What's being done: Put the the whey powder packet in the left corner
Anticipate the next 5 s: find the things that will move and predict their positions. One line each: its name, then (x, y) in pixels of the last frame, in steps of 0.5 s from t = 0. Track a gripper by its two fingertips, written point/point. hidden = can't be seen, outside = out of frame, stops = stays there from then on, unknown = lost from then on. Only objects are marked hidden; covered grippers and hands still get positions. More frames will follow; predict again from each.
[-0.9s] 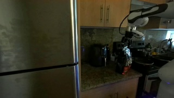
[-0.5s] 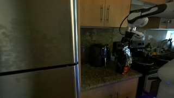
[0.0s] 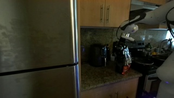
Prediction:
black and red whey powder packet: (124, 61) (123, 60) (123, 60) (123, 60) (122, 60) (117, 60) (112, 60) (107, 60) (100, 59) (93, 58) (90, 60)
gripper: (122, 51)/(116, 49) (123, 50)/(116, 49) (124, 51)/(117, 50) (122, 52)/(118, 51) (119, 53)/(119, 53) (117, 51)/(117, 51) (114, 47)/(114, 47) (110, 47)/(110, 47) (101, 51)/(101, 51) (91, 48)/(91, 48) (91, 48)/(91, 48)

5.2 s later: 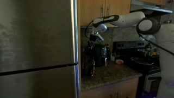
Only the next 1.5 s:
black and red whey powder packet: (89, 62) (86, 62) (83, 60) (82, 59)
gripper: (90, 51)/(90, 51) (86, 52)/(86, 52) (82, 52)/(82, 52) (81, 52)/(80, 52)

